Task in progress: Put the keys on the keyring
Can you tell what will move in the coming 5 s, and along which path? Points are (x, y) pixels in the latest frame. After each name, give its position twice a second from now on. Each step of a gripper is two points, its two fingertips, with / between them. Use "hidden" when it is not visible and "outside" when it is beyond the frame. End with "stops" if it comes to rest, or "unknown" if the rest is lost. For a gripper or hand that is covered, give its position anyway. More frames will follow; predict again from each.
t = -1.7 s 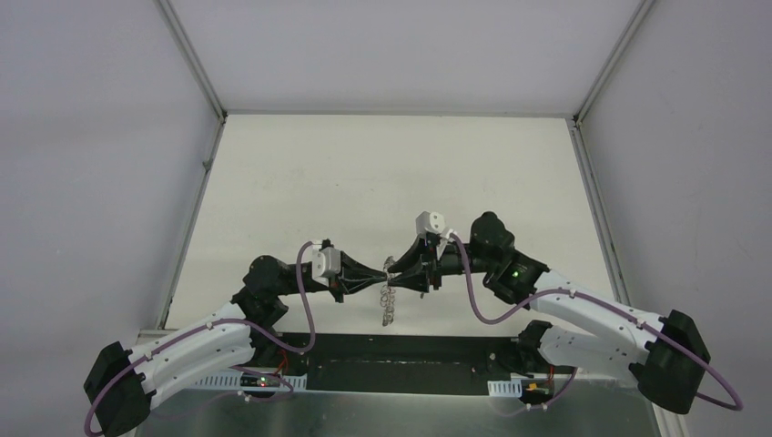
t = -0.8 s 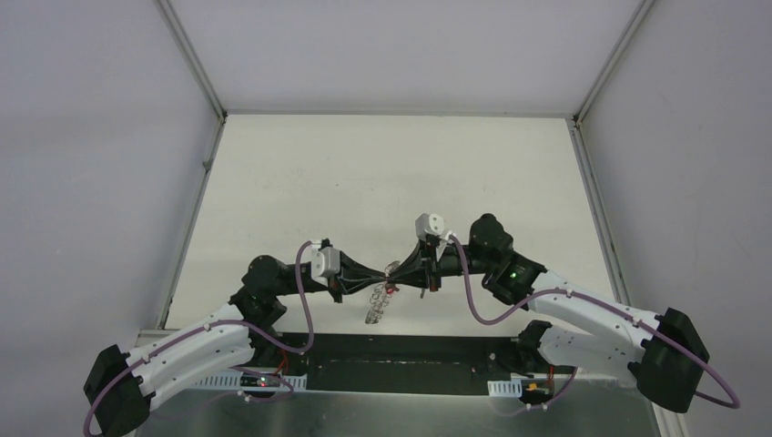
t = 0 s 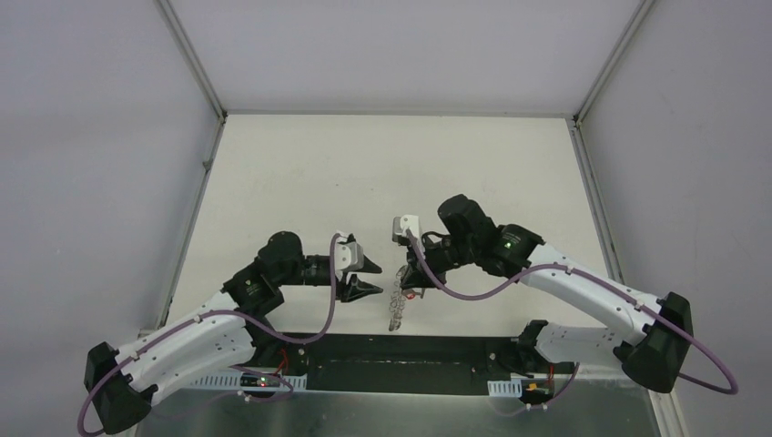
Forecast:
robot's left gripper: (382, 270)/(383, 286) (397, 275)/(397, 288) (402, 287)/(402, 287) (396, 285)/(396, 285) (397, 274)/(397, 274) (395, 271)/(395, 271) (395, 273)/(395, 273) stops
robot's right gripper: (401, 286)/(401, 286) (402, 293)/(402, 293) (402, 293)/(402, 293) (402, 289)/(405, 272) (398, 278)/(399, 268) (403, 278)/(403, 266) (403, 279)/(403, 273) (406, 279)/(406, 279) (403, 284)/(403, 284) (404, 292)/(404, 274) (395, 286)/(395, 281)

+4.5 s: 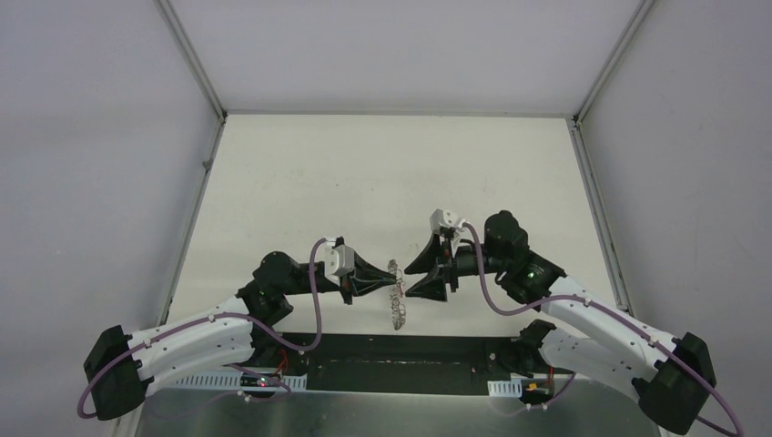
robot's right gripper: (405, 293)/(404, 274) (395, 286)/(395, 281) (398, 284)/(398, 284) (405, 280)/(405, 280) (407, 288)/(407, 288) (406, 288)/(406, 288) (403, 285)/(403, 285) (402, 286)/(402, 286) (401, 294)/(402, 277) (411, 279)/(413, 258) (406, 271)/(405, 267)

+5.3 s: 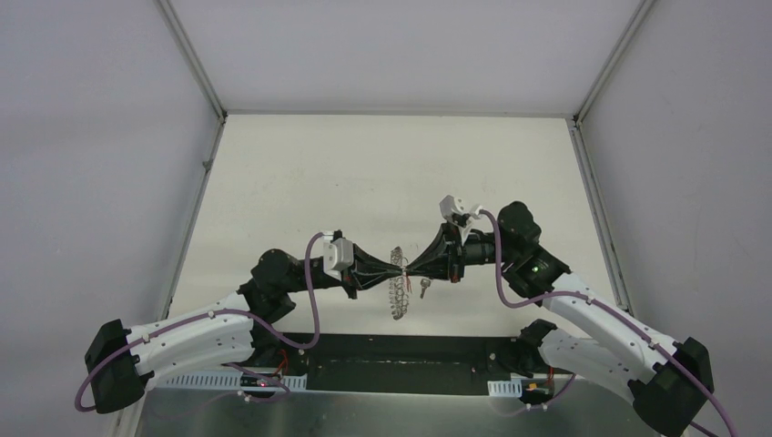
metal disc with keyrings: (398, 284) (399, 286) (401, 289) (399, 287) (401, 284) (400, 287) (399, 286) (398, 286) (384, 285) (379, 286) (372, 292)
key with red tag: (408, 281) (404, 278) (405, 278) (405, 282) (408, 282) (405, 273) (404, 277) (403, 279) (401, 285) (401, 294) (385, 296)
robot's left gripper: (400, 268)/(400, 268) (400, 268)/(400, 268) (399, 268)/(399, 268) (399, 268)/(399, 268) (399, 268)/(399, 268) (399, 268)/(399, 268) (399, 269)/(399, 269) (398, 268)/(398, 268) (400, 270)/(400, 270) (397, 271)/(397, 271) (377, 275)/(377, 275)
robot's right gripper: (405, 271)/(405, 271) (408, 284)/(408, 266) (412, 275)/(411, 265) (402, 271)/(402, 270) (404, 276)/(403, 265) (411, 284)/(411, 266) (406, 278)/(405, 266) (403, 273)/(403, 273) (398, 277)/(398, 277) (398, 283)/(398, 263) (418, 284)/(428, 251)

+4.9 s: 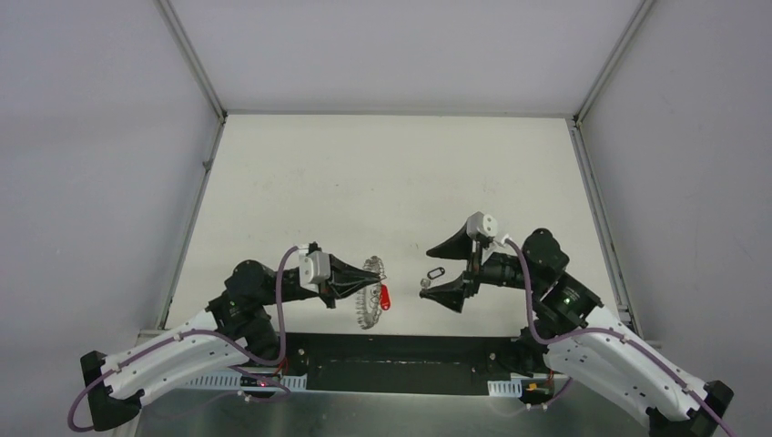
metal disc with keyrings: (370, 292) (381, 290) (386, 278) (386, 268) (384, 267) (375, 271) (371, 275) stops
key with red tag: (385, 296) hidden hidden (374, 260) (372, 257) (367, 259) (365, 262) hidden hidden hidden (364, 263)
robot's left gripper: (379, 275)/(379, 275) (370, 273)/(370, 273) (376, 243)/(378, 244) (348, 231)/(378, 239) (339, 281)/(363, 275) (337, 286)/(361, 278) (331, 284)/(354, 277) (364, 281)/(376, 277) (358, 274)/(370, 270) (340, 280)/(351, 275) (340, 284)/(352, 279)
robot's right gripper: (419, 291)/(425, 255) (417, 260)/(439, 245) (419, 265)/(443, 255) (412, 267)/(439, 260) (404, 254)/(431, 255) (379, 266)/(401, 269) (378, 275)/(398, 277) (395, 278)/(408, 280) (389, 292)/(400, 289) stops

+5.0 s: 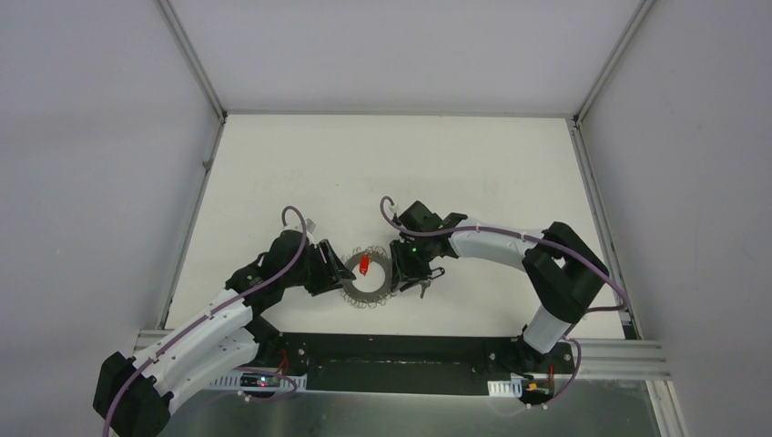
metal disc with keyrings: (368, 276) (367, 274) (365, 271) (364, 270) (362, 275) (379, 280) (394, 260) (392, 267) (392, 280) stops
key with red tag: (364, 263) (362, 262) (359, 259) (356, 259) (352, 266) (369, 285) (396, 261) (396, 264) (394, 278) (387, 268) (386, 272)
robot's left gripper: (340, 284)/(352, 279) (340, 283)/(352, 278) (340, 282)/(352, 277) (340, 282)/(352, 277) (340, 282)/(352, 277) (339, 269)/(352, 267) (347, 249)/(357, 255) (372, 246)/(375, 254) (391, 263)/(392, 270) (384, 258)/(385, 266) (385, 257)/(387, 267)
robot's right gripper: (392, 290)/(399, 290) (386, 301)/(391, 303) (383, 290)/(386, 292) (381, 280)/(387, 284) (387, 278)/(387, 278) (397, 263)/(397, 263) (399, 251)/(399, 251) (401, 260)/(401, 260) (392, 265)/(392, 265) stops

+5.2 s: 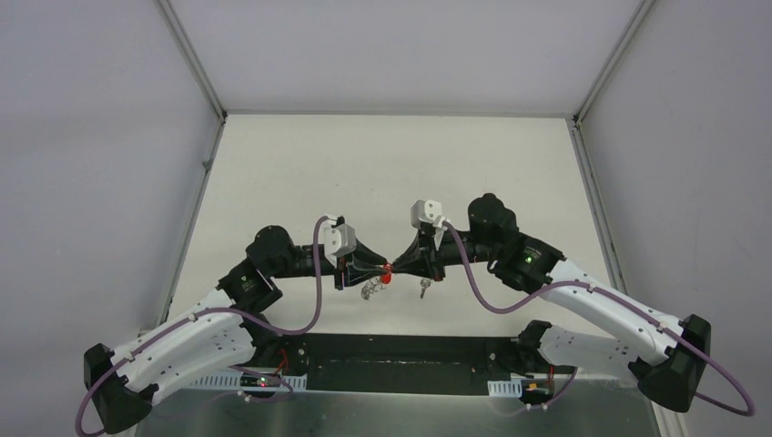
key with red tag: (386, 274) (398, 292) (396, 290) (388, 282) (385, 273) (385, 276) (385, 281) (387, 285) (388, 292) stops
robot's right gripper: (390, 270)/(390, 270) (390, 271)/(390, 271) (389, 271)/(389, 271) (398, 273)/(403, 241) (390, 282)/(389, 253) (382, 276)/(382, 265) (381, 277)/(381, 268) (384, 273)/(384, 273) (391, 278)/(391, 278) stops

